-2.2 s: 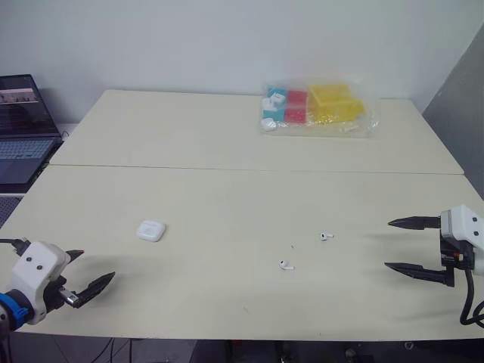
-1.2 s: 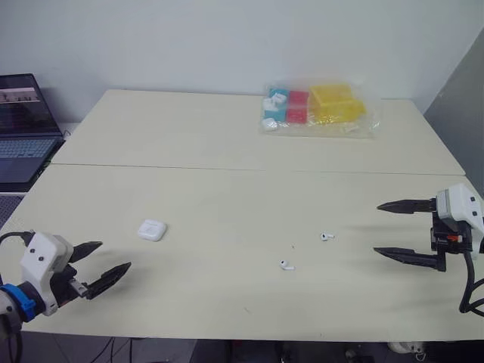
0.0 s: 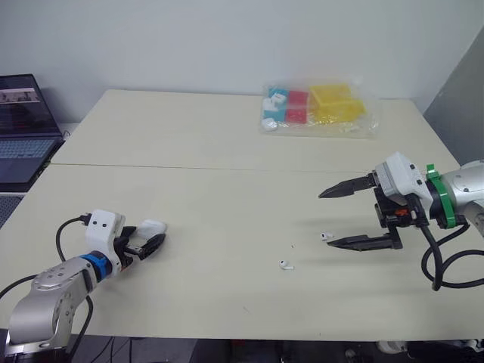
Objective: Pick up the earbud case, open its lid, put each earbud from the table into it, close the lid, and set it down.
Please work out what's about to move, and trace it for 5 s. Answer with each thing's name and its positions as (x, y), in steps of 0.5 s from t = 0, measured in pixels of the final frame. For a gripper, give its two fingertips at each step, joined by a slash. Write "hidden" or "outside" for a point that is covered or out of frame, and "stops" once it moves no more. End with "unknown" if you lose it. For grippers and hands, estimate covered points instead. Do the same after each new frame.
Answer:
white earbud case: (151, 231) (154, 229) (175, 229) (263, 227) (277, 226) (278, 226) (284, 225) (307, 216) (292, 218) (292, 219) (294, 221)
left gripper: (139, 228)/(166, 234) (146, 223)/(170, 232) (169, 220)/(188, 235) (264, 212)/(271, 242) (279, 209)/(281, 243) (280, 208)/(284, 242) (279, 202)/(286, 242) (266, 203)/(278, 237) (285, 203)/(293, 239) (284, 203)/(294, 239) (287, 212)/(293, 230)
right gripper: (318, 197)/(327, 244) (315, 196)/(323, 244) (315, 200)/(318, 244) (305, 217)/(294, 243) (283, 225)/(269, 238) (279, 226)/(270, 233) (285, 223)/(277, 232) (309, 208)/(304, 224) (290, 209)/(288, 227) (292, 209)/(290, 227) (294, 212)/(293, 229)

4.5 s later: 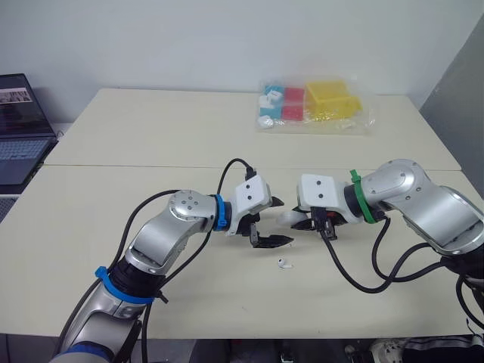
white earbud case: (292, 219) (294, 221) (291, 219) (286, 216) (281, 212) (282, 212) (284, 213) (282, 210) (262, 198) stops
left gripper: (284, 203)/(294, 239) (287, 212)/(293, 230) (283, 213)/(289, 226) (278, 212)/(285, 222) (273, 209)/(280, 219) (273, 209)/(280, 220) (275, 212)/(283, 223) (273, 212)/(281, 223) (255, 201)/(263, 210) stops
right gripper: (292, 209)/(290, 227) (294, 212)/(293, 229) (300, 206)/(301, 232) (306, 197)/(311, 234) (303, 186)/(306, 229) (293, 177)/(292, 220) (291, 172)/(289, 213) (298, 175)/(295, 216) (322, 210)/(320, 247) (320, 217)/(321, 249) (319, 231)/(318, 240)

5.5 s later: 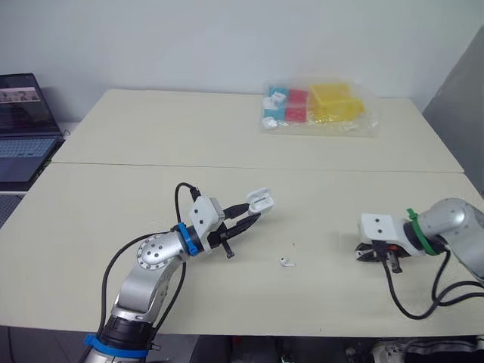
white earbud case: (260, 202) (260, 203) (257, 205) (258, 206) (259, 207) (261, 204) (270, 189) (275, 181) (273, 180) (272, 180) (265, 179)
white earbud: (361, 253) (384, 264) (386, 265) (382, 262) (378, 259) (358, 242) (299, 184) (282, 167) (282, 172) (279, 176) (273, 177)
left gripper: (253, 205)/(261, 214) (253, 206)/(261, 215) (250, 208)/(259, 217) (250, 209)/(259, 218) (251, 210)/(260, 219) (253, 208)/(262, 216) (261, 193)/(272, 200) (266, 184)/(277, 192) (265, 184)/(276, 192) (264, 184)/(275, 193) (257, 183)/(268, 191)
right gripper: (356, 249)/(356, 259) (374, 250)/(378, 269) (388, 249)/(391, 268) (382, 250)/(384, 267) (376, 251)/(376, 265) (354, 237)/(353, 247) (294, 178)/(291, 188) (280, 161)/(275, 170) (281, 166)/(275, 176) (291, 173)/(285, 187) (299, 191)/(293, 210)

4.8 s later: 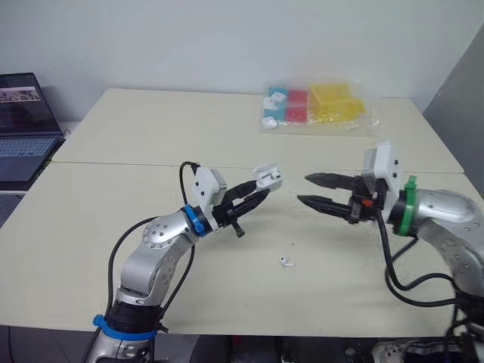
white earbud case: (268, 178) (262, 181) (256, 184) (256, 185) (256, 185) (256, 187) (257, 191) (258, 194) (260, 198) stops
white earbud: (275, 175) (269, 179) (262, 182) (262, 183) (262, 184) (263, 185) (264, 189) (265, 193) (267, 197) stops
white earbud: (286, 265) (285, 263) (284, 262) (314, 266) (343, 270) (368, 274) (377, 277) (386, 280) (392, 282) (391, 283) (380, 274)
left gripper: (259, 181)/(270, 190) (254, 185)/(264, 193) (248, 188)/(258, 196) (248, 188)/(258, 197) (247, 189)/(257, 197) (248, 191)/(257, 199) (249, 194)/(258, 203) (250, 198)/(259, 206) (252, 201)/(262, 210) stops
right gripper: (304, 177)/(297, 197) (292, 212)/(287, 230) (281, 247)/(277, 264) (309, 254)/(307, 269) (337, 262)/(337, 274) (361, 268)/(363, 279) (373, 266)/(375, 283) (384, 264)/(386, 288) (388, 265)/(392, 291) (385, 271)/(388, 293) (375, 269)/(375, 277)

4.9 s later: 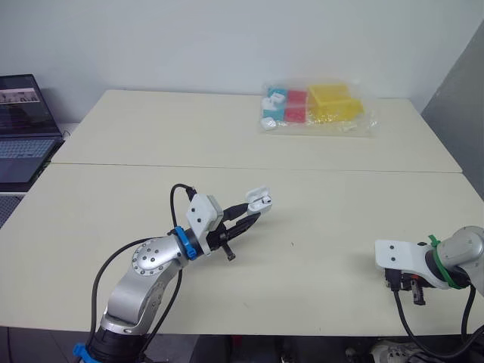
white earbud case: (259, 201) (266, 188) (274, 178) (278, 172) (277, 169) (278, 170) (279, 172) (282, 176) (286, 179) (289, 182) (292, 185)
white earbud: (266, 200) (273, 187) (277, 179) hidden hidden hidden hidden hidden (293, 176) hidden hidden
white earbud: (390, 284) (337, 236) (293, 191) (273, 167) (273, 166) (274, 168) (275, 171) (279, 176) (282, 179) hidden hidden
left gripper: (252, 204)/(261, 213) (258, 192)/(268, 200) (265, 182)/(276, 191) (270, 176)/(281, 186) (269, 173)/(279, 183) (270, 174)/(280, 184) (271, 176)/(280, 187) (273, 179)/(283, 188) (276, 181)/(286, 190) (278, 183)/(289, 193) (281, 184)/(291, 195)
right gripper: (386, 278)/(386, 286) (332, 230)/(331, 240) (290, 186)/(285, 196) (273, 162)/(267, 170) (273, 162)/(266, 169) (275, 163)/(268, 170) (284, 158)/(276, 167) (308, 141)/(297, 154) (326, 131)/(313, 145) (316, 144)/(308, 155) (306, 158)/(302, 165)

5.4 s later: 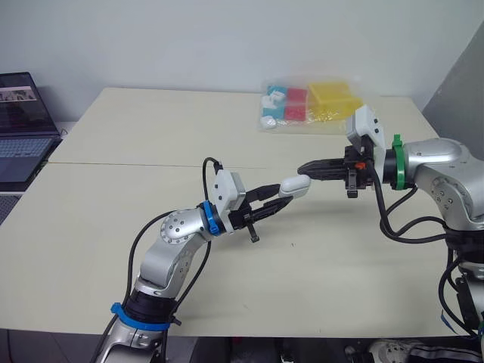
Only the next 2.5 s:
white earbud case: (295, 187) (293, 187) (291, 187) (286, 201) (279, 222) (270, 224)
left gripper: (283, 185)/(293, 197) (282, 185)/(292, 196) (281, 185)/(291, 195) (277, 200)/(286, 207) (274, 221)/(280, 225) (227, 227)/(241, 243)
right gripper: (299, 169)/(297, 172) (296, 175)/(295, 179) (294, 182)/(292, 186) (310, 198)/(308, 201) (316, 223)/(315, 226) (314, 224)/(313, 237)

